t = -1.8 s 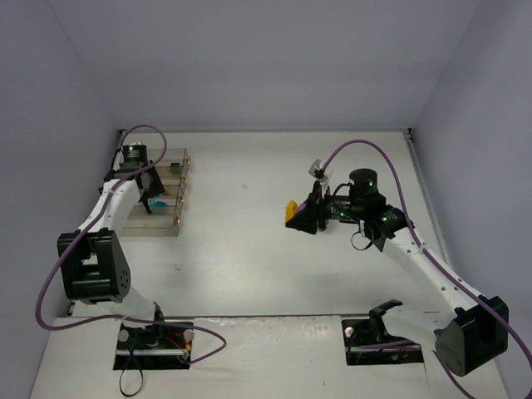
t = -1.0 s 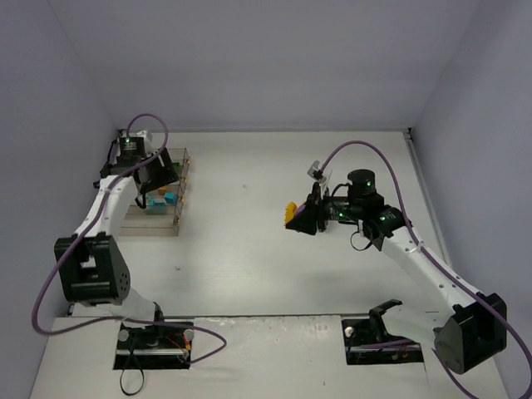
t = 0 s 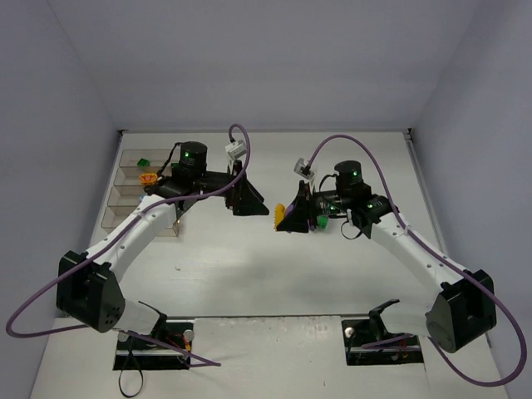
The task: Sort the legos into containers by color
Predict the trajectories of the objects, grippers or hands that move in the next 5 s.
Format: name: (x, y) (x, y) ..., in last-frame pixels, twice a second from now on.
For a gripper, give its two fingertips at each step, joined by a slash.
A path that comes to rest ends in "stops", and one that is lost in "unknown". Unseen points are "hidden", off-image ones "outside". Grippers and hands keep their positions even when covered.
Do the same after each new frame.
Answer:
yellow rounded lego brick: (279, 216) (277, 217) (277, 217) (277, 217) (275, 219) (274, 220) (274, 219) (251, 204) (186, 177) (175, 171) (168, 170)
robot's left gripper: (267, 201)/(271, 211) (277, 205)/(280, 215) (280, 208)/(281, 211) (280, 208)/(281, 211) (278, 210)/(279, 213) (277, 211)/(278, 214) (276, 210)/(278, 213) (254, 195)/(256, 197) (185, 172)/(190, 171) (163, 165)/(168, 163) (163, 161)/(169, 159)
robot's right gripper: (276, 227)/(277, 223) (274, 227)/(275, 223) (273, 228)/(274, 223) (273, 229)/(275, 220) (276, 225)/(278, 218) (277, 225)/(279, 220) (279, 224)/(282, 219) (291, 218)/(294, 214) stops

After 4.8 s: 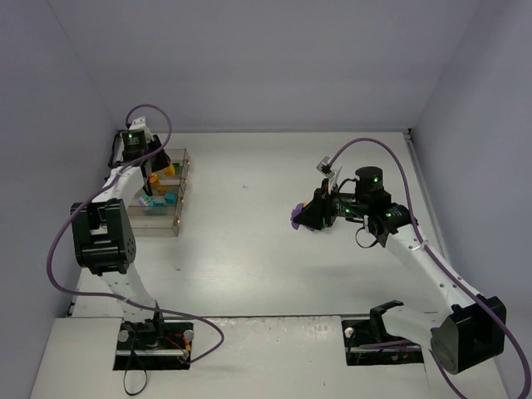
yellow rounded lego brick: (167, 167) (171, 176) hidden (172, 180) stops
purple rounded lego brick: (297, 216) (294, 218) (290, 217) (285, 212) (282, 207) (281, 203) (281, 202) (282, 199) (284, 197) stops
robot's left gripper: (163, 161)/(168, 159) (160, 167)/(173, 162) (218, 158)/(232, 158) (263, 199)/(269, 206) (272, 204)/(276, 213) (281, 201)/(283, 211) (282, 204)/(285, 211) (284, 202)/(285, 206) (286, 201)/(287, 206) stops
robot's right gripper: (294, 218)/(298, 214) (293, 220)/(296, 216) (287, 220)/(290, 216) (284, 216)/(286, 212) (280, 210)/(282, 206) (278, 206)/(279, 202) (278, 205)/(280, 202) (278, 202)/(280, 198) (281, 200)/(283, 197) stops

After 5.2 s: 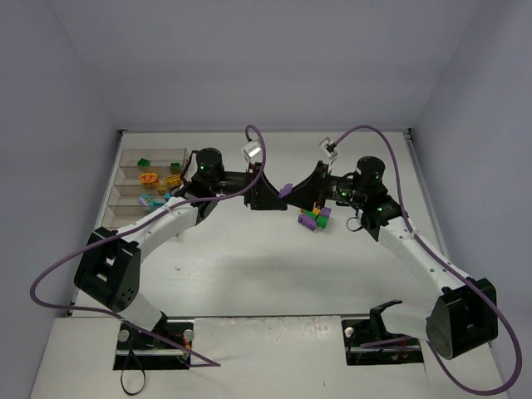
purple rounded lego brick: (285, 195) (285, 196) (285, 195) (285, 195) (284, 195) (263, 195) hidden hidden (165, 225) stops
robot's left gripper: (288, 202)/(288, 205) (288, 203)/(288, 205) (287, 202)/(288, 206) (287, 205)/(287, 208) (287, 205)/(288, 207) (257, 201)/(260, 202) (177, 215)/(183, 211) (157, 221)/(161, 215) (156, 228)/(163, 216) (155, 213)/(165, 202) (198, 200)/(213, 197)
robot's right gripper: (282, 199)/(284, 196) (282, 199)/(284, 196) (282, 199)/(284, 195) (282, 198)/(284, 195) (282, 200)/(286, 194) (283, 201)/(295, 190) (285, 199)/(300, 189) (286, 201)/(302, 191) (291, 205)/(307, 195) (307, 198)/(328, 198) (307, 200)/(328, 199)

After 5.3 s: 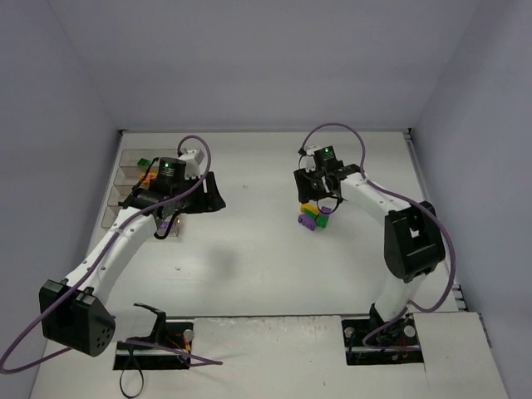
purple arched lego brick: (307, 222) (299, 218) (291, 214) (284, 210) (284, 212) (285, 213) (285, 214) (283, 214) (252, 204) (182, 206) (148, 216)
green lego brick: (309, 214) (303, 211) (296, 207) (291, 205) (291, 207) (292, 208) (292, 209) (293, 211) (295, 212) stops
yellow rectangular lego brick: (310, 209) (306, 206) (301, 204) (298, 202) (297, 204) (298, 206) (299, 208) (300, 209) (302, 209) stops
robot's left gripper: (210, 205)/(224, 204) (217, 211)/(231, 212) (230, 209)/(244, 210) (260, 208)/(273, 208) (275, 213)/(288, 212) (287, 213)/(290, 212) (287, 214)/(290, 213) (284, 214)/(288, 213) (275, 208)/(279, 208) (166, 199)/(171, 196) (145, 220)/(152, 213)
robot's right gripper: (300, 199)/(311, 196) (299, 213)/(305, 210) (300, 206)/(303, 205) (289, 197)/(292, 196) (288, 194)/(292, 194) (290, 196)/(293, 195) (291, 197)/(294, 197) (291, 197)/(295, 197) (295, 199)/(299, 199) stops

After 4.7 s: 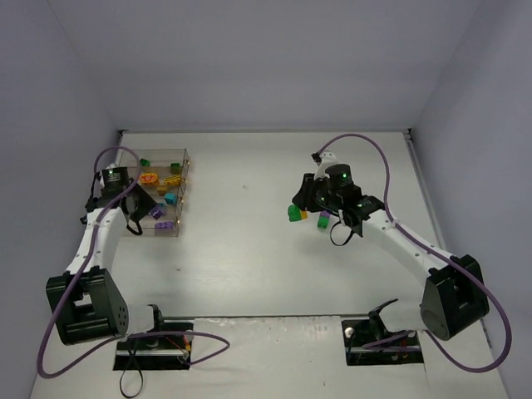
purple arched lego brick: (153, 209) (146, 219) (140, 221) (140, 221) (140, 221) (140, 221) (140, 221) hidden (140, 221) stops
green lego brick: (294, 213) (298, 215) (296, 216) (293, 215) (293, 214) (291, 216) (286, 221) (225, 183) (176, 155) (167, 151) (163, 160)
robot's left gripper: (150, 210)/(155, 206) (143, 222)/(154, 211) (200, 199)/(213, 194) (274, 209)/(287, 213) (286, 210)/(297, 213) (292, 211)/(296, 211) (287, 220)/(290, 221) (225, 184)/(230, 182) (167, 149)/(172, 146) (164, 152)/(169, 150) (159, 153)/(170, 148)

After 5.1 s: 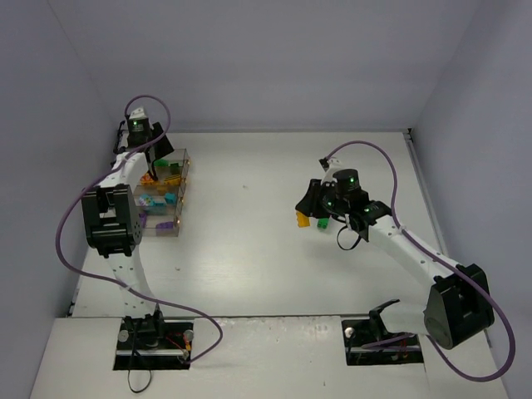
green lego brick: (162, 164) hidden (148, 169) (148, 169) (148, 169) hidden hidden hidden hidden hidden hidden
yellow rectangular lego brick: (303, 218) (300, 215) (298, 208) (299, 206) (279, 198) (219, 175) (176, 168) (162, 169) (159, 171) (162, 173) hidden
robot's left gripper: (159, 153)/(170, 148) (212, 159)/(222, 156) (275, 203)/(287, 206) (292, 206)/(305, 209) (298, 205)/(302, 206) (238, 184)/(242, 182) (168, 163)/(170, 159) (158, 172)/(159, 167) (157, 175)/(159, 166) (157, 181)/(160, 168) (206, 181)/(222, 175)
robot's right gripper: (298, 207)/(301, 207) (296, 203)/(299, 204) (296, 195)/(299, 196) (297, 193)/(300, 195) (296, 193)/(302, 195) (312, 183)/(334, 194) (317, 186)/(341, 196) (325, 190)/(349, 201) (326, 191)/(351, 202) (325, 197)/(348, 207) (321, 201)/(344, 209)

